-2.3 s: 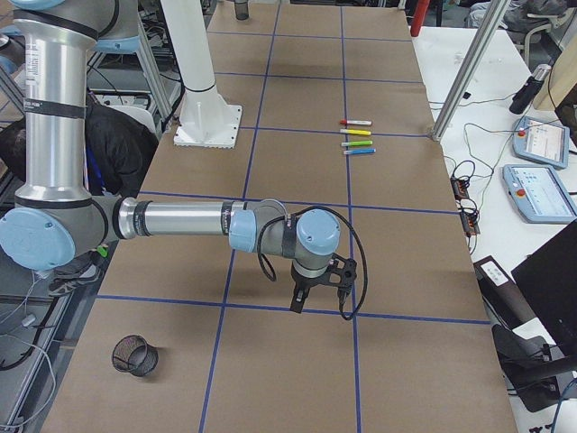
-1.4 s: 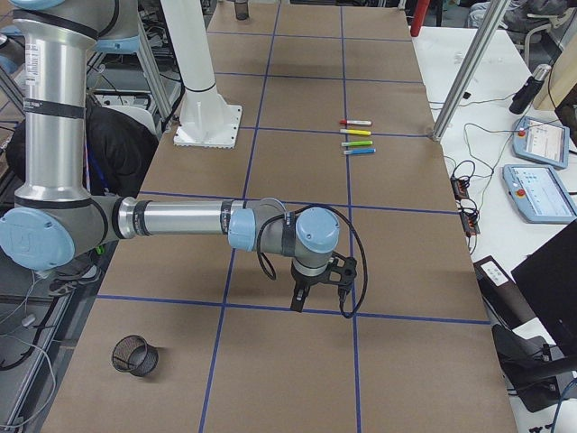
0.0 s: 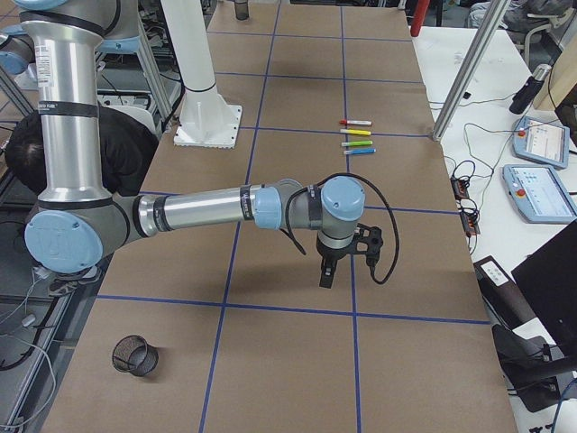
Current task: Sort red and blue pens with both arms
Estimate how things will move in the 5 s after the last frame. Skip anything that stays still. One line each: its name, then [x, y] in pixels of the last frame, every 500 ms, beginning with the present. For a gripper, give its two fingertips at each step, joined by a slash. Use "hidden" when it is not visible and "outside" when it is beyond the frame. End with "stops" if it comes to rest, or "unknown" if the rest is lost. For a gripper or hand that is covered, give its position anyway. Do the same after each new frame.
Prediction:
robot's left gripper: outside [355, 2]/[349, 11] [360, 35]/[356, 44] [357, 59]/[353, 68] [352, 81]/[349, 92] [353, 101]/[350, 112] [351, 109]/[349, 119] [348, 115]/[347, 124] [346, 118]/[344, 125] [344, 119]/[343, 127] [343, 121]/[341, 127]
robot's right gripper: [330, 250]/[326, 281] [343, 218]/[345, 245] [349, 195]/[354, 219] [356, 162]/[360, 183] [361, 151]/[367, 171] [362, 142]/[366, 160] [357, 131]/[361, 149] stops

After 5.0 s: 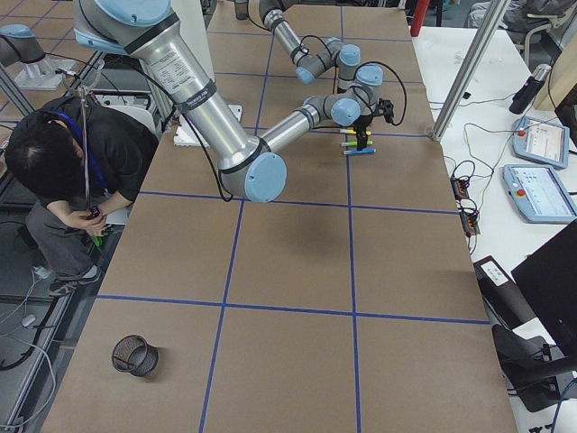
robot's left gripper: [343, 121]/[341, 127] [342, 123]/[341, 126] [347, 119]/[347, 121] [358, 105]/[358, 107] [363, 99]/[363, 101] [363, 99]/[363, 101] [364, 98]/[364, 100] stops
robot's right gripper: [356, 132]/[359, 150] [356, 132]/[359, 150] [356, 132]/[359, 149] [356, 126]/[359, 143] [353, 130]/[357, 144] [351, 141]/[354, 153] [350, 151]/[353, 159] [347, 149]/[350, 157] [345, 149]/[347, 156] [345, 152]/[347, 155] [348, 148]/[349, 151]

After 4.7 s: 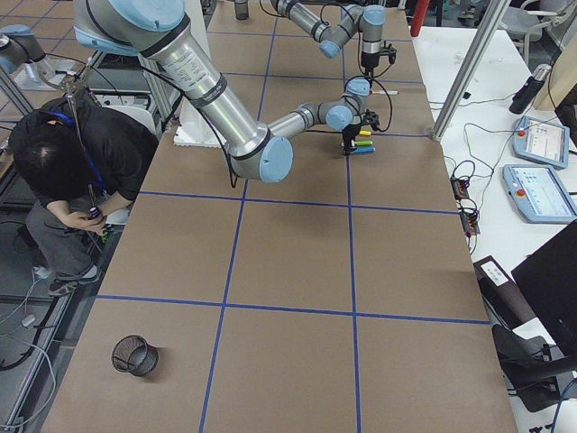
blue pen: [360, 151] [366, 146] [371, 141] [362, 166] [349, 195] [323, 213] [296, 230] [269, 248] [248, 257] [227, 266] [213, 273]
white pen with red cap: [381, 92] [380, 82] [378, 73] [368, 50] [357, 24] [331, 17] [305, 11] [279, 6] [269, 7] [259, 9] [258, 10]
robot's left gripper: [366, 95]/[366, 97] [366, 94]/[366, 96] [363, 77]/[363, 79] [360, 51]/[361, 52] [346, 29]/[347, 30] [316, 18]/[317, 18] [290, 13]/[292, 13] [270, 10]/[272, 10] [260, 10]/[262, 10] [247, 11]/[249, 11] [246, 12]/[248, 13]
robot's right gripper: [346, 152]/[347, 155] [350, 141]/[351, 144] [354, 137]/[355, 140] [343, 165]/[343, 168] [330, 188]/[329, 192] [300, 201]/[298, 204] [280, 215]/[276, 219] [255, 226]/[251, 230] [229, 239]/[224, 242] [203, 246]/[198, 250] [198, 249]/[193, 253]

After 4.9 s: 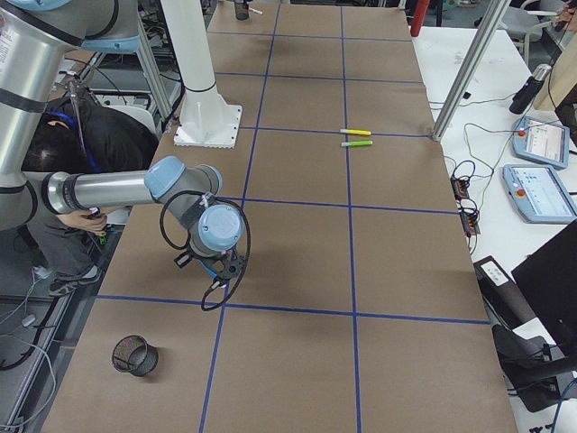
blue pen: [211, 273] [218, 273] [222, 283] [215, 286] [205, 288] [197, 289] hidden hidden hidden hidden hidden
white pen with red cap: [252, 10] [272, 11] hidden hidden hidden hidden hidden hidden hidden hidden hidden
robot's left gripper: [243, 12]/[245, 12] [262, 13]/[264, 14] [273, 6]/[275, 8] outside outside outside outside outside stops
robot's right gripper: [196, 249]/[192, 253] [205, 252]/[200, 256] [206, 262]/[201, 267] [198, 274]/[194, 279] [185, 270]/[181, 275] [177, 265]/[173, 270] [168, 264]/[164, 269] stops

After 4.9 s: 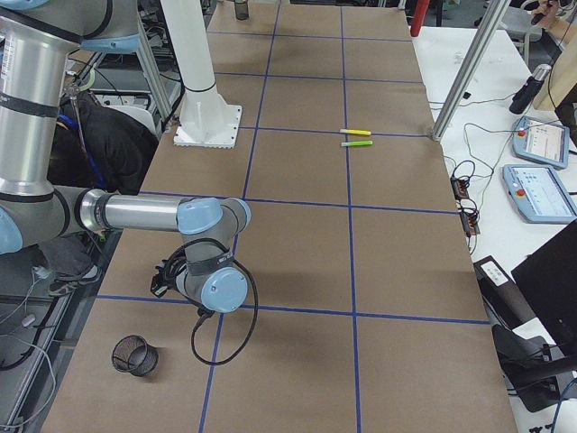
robot's right gripper: [165, 263]/[160, 268] [165, 263]/[160, 268] [164, 263]/[160, 268] [164, 263]/[160, 268] [165, 264]/[160, 269] [165, 264]/[160, 269] [164, 264]/[160, 269] [164, 265]/[159, 270] [163, 266]/[158, 271] [153, 273]/[148, 278] [132, 282]/[127, 287]

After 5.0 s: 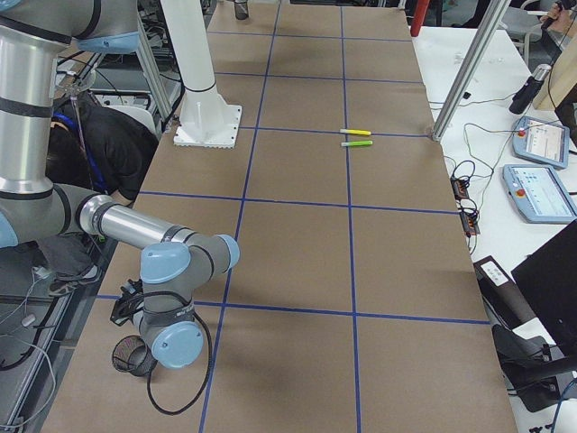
robot's right gripper: [132, 282]/[127, 287] [117, 295]/[112, 301] [111, 315]/[106, 320] [108, 317]/[103, 323] [105, 317]/[99, 323] [104, 323]/[99, 328] [106, 327]/[100, 333] [119, 326]/[97, 349] [156, 339]/[131, 375] [207, 353]/[193, 395] [251, 344]/[246, 386]

